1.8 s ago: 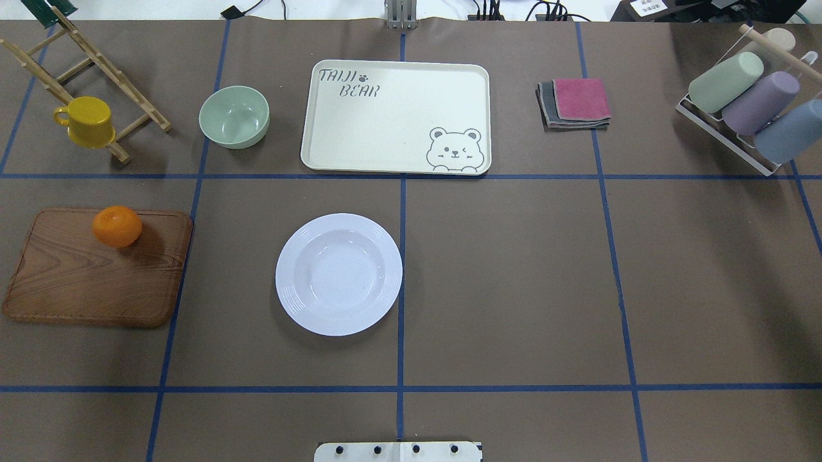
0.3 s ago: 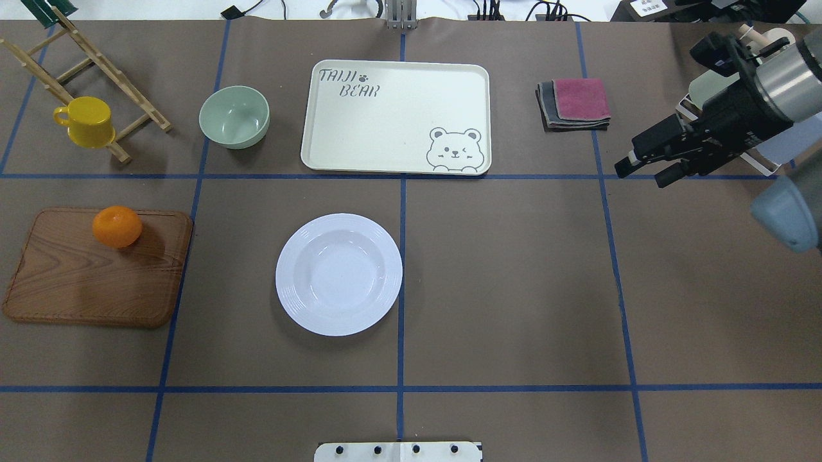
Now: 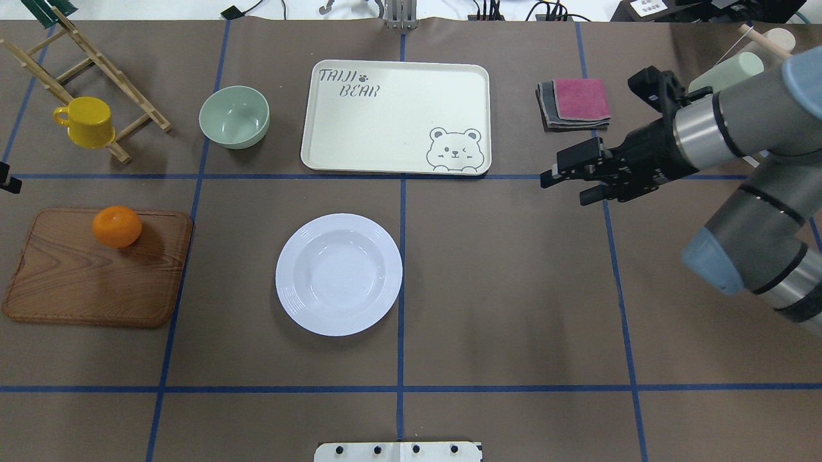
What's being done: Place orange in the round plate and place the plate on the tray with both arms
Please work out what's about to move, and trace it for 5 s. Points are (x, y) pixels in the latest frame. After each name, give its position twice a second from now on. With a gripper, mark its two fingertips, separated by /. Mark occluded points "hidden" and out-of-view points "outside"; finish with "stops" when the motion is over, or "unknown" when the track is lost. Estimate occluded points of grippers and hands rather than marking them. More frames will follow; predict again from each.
orange: (117, 227) (117, 227) (117, 227) (115, 227) (124, 224) (159, 214) (234, 208) (283, 233) (310, 256) (316, 262) (318, 263)
robot's left gripper: outside/(20, 187) (38, 200)/(90, 199) (74, 220)/(124, 218) (88, 222)/(136, 221) (104, 223)/(143, 222) (139, 211)/(177, 206) (219, 208)/(256, 199) (271, 234)/(309, 225) (296, 258)/(333, 250) stops
robot's right gripper: (541, 184)/(578, 201) (481, 201)/(515, 226) (462, 208)/(497, 234) (453, 215)/(487, 241) (442, 228)/(475, 252) (427, 242)/(455, 265) (416, 254)/(443, 276) (400, 250)/(428, 272) (388, 241)/(416, 264) (380, 241)/(408, 263) (379, 251)/(408, 272)

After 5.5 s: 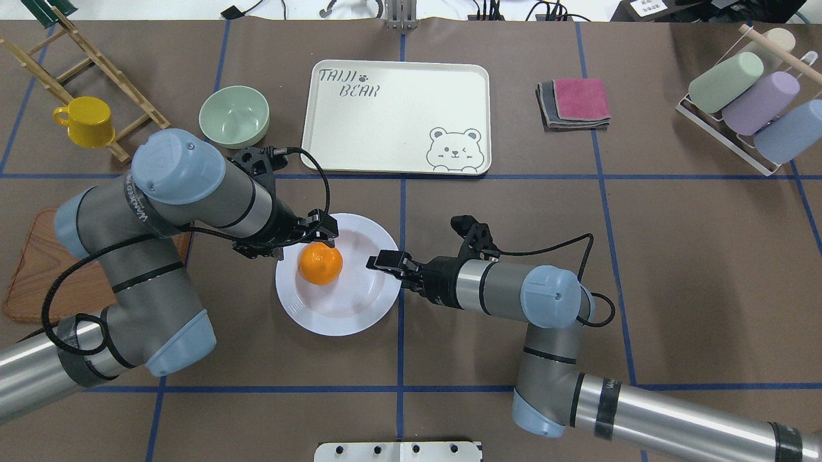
orange: (320, 263) (313, 260) (306, 257) (298, 245) (295, 201) (319, 131) (357, 86) (377, 93) (384, 99) (390, 101) (393, 102)
white round plate: (339, 275) (332, 272) (323, 268) (315, 258) (313, 215) (334, 147) (366, 101) (384, 106) (389, 114) stops
robot's left gripper: (285, 253)/(331, 242) (280, 249)/(326, 238) (265, 235)/(311, 225) (226, 215)/(273, 206) (169, 197)/(215, 195) (135, 184)/(181, 187) (130, 181)/(177, 184) (129, 180)/(176, 183) (127, 177)/(174, 180) (116, 175)/(163, 180) (0, 180)/(48, 196)
robot's right gripper: (368, 262)/(395, 280) (366, 267)/(385, 280) (360, 267)/(364, 270) (358, 261)/(360, 262) (359, 226)/(360, 227) (374, 147)/(375, 149) (400, 114)/(401, 116) (410, 126)/(411, 128) (410, 130)/(427, 150) (444, 161)/(490, 172) (546, 137)/(601, 126)

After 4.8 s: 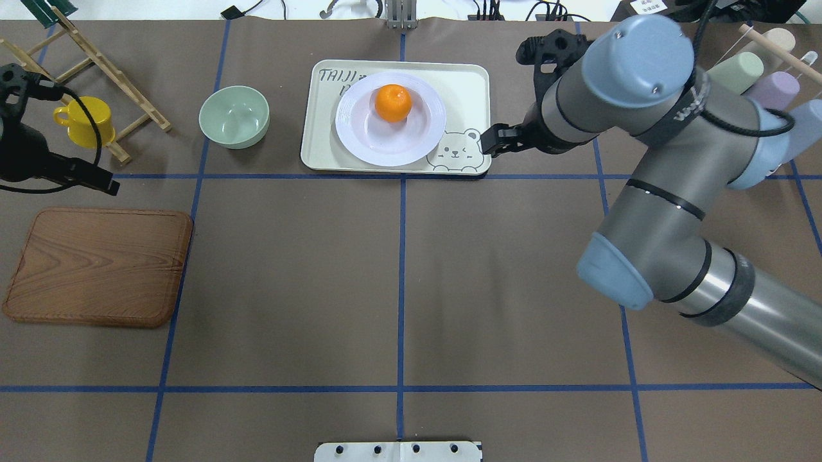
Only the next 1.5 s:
robot's left gripper: (64, 178)/(111, 189) outside outside outside
robot's right gripper: (496, 152)/(549, 148) (617, 130)/(673, 125) (745, 183)/(800, 177) outside

